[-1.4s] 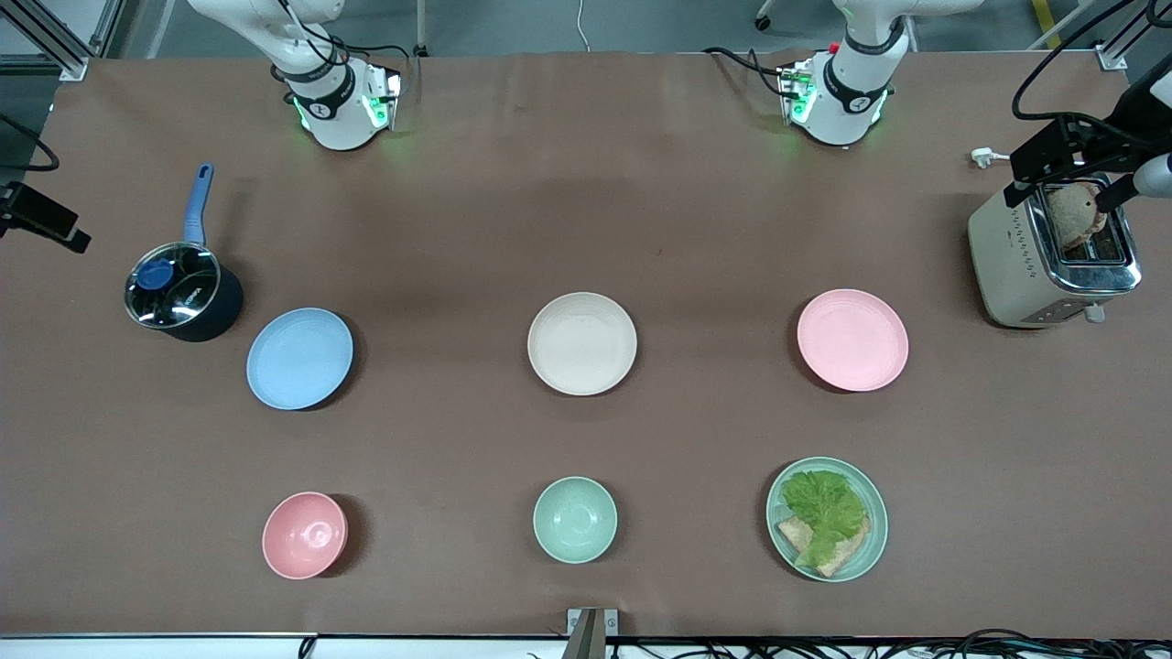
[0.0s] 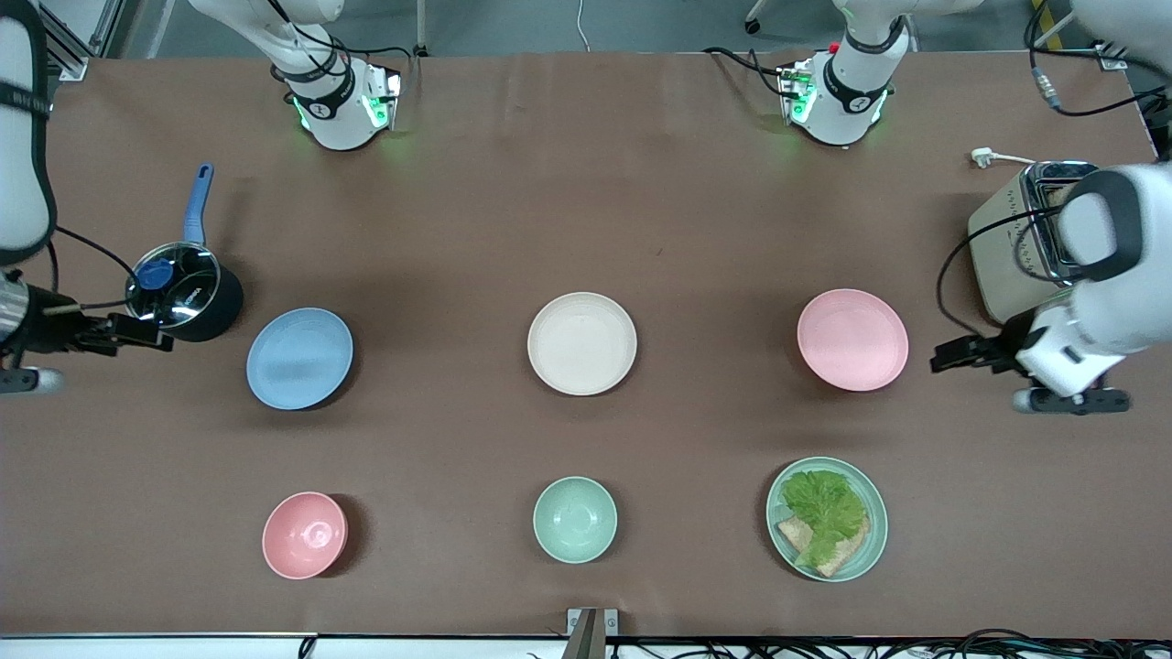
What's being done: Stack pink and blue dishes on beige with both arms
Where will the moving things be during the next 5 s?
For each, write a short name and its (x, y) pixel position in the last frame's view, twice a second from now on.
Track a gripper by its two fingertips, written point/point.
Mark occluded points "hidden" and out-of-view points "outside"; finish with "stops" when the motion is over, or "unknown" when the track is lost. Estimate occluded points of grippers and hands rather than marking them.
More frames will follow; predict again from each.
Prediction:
pink plate: (852, 341) (852, 341) (843, 337) (837, 337) (840, 338) (762, 336) (648, 339) (599, 339) (585, 331) stops
blue plate: (300, 359) (300, 359) (300, 359) (302, 359) (277, 362) (257, 364) (311, 367) (375, 368) (419, 360) (474, 347) (531, 332)
robot's left gripper: (934, 369)/(988, 370) (889, 361)/(933, 366) (872, 353)/(898, 357) (875, 352)/(887, 354) (890, 351)/(892, 352) (805, 345)/(808, 346) (699, 349)/(701, 350) (641, 336)/(643, 336) (626, 326)/(632, 326) (616, 339)/(644, 340) (704, 336)/(759, 339)
robot's right gripper: (122, 351)/(172, 346) (188, 372)/(224, 362) (241, 370)/(266, 362) (261, 363)/(267, 362) (248, 365)/(250, 364) (191, 363)/(193, 362) (254, 359)/(257, 359) (318, 363)/(322, 363) (365, 355)/(369, 355) (413, 339)/(417, 340) (491, 317)/(494, 317)

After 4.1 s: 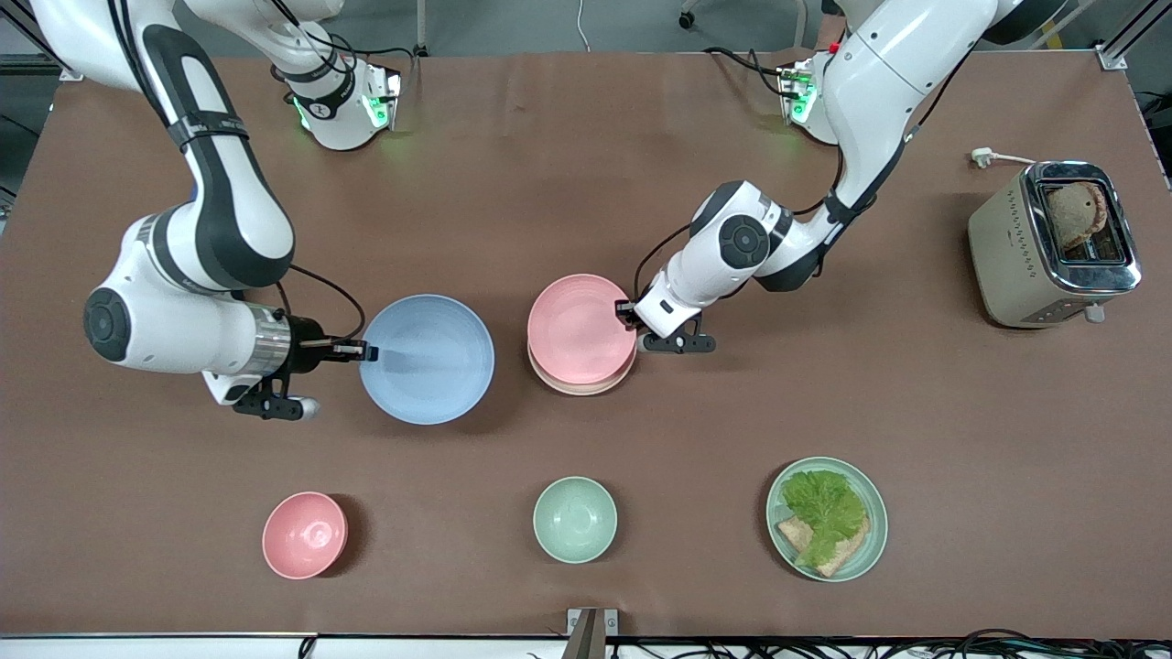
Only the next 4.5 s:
blue plate: (427, 359) (484, 344) (541, 330) (579, 324) (580, 334) stops
robot's left gripper: (626, 326)/(632, 327) (618, 338)/(652, 340) (734, 338)/(792, 341) (920, 300)/(994, 305) (998, 209)/(1081, 212) (1026, 180)/(1114, 183) (1033, 195)/(1120, 195) stops
robot's right gripper: (372, 353)/(376, 353) (427, 332)/(430, 332) (504, 313)/(507, 313) (532, 316)/(535, 316) (529, 317)/(540, 317) (470, 340)/(514, 337) (255, 328)/(315, 336) (24, 279)/(94, 295) outside/(54, 257) outside/(58, 256)

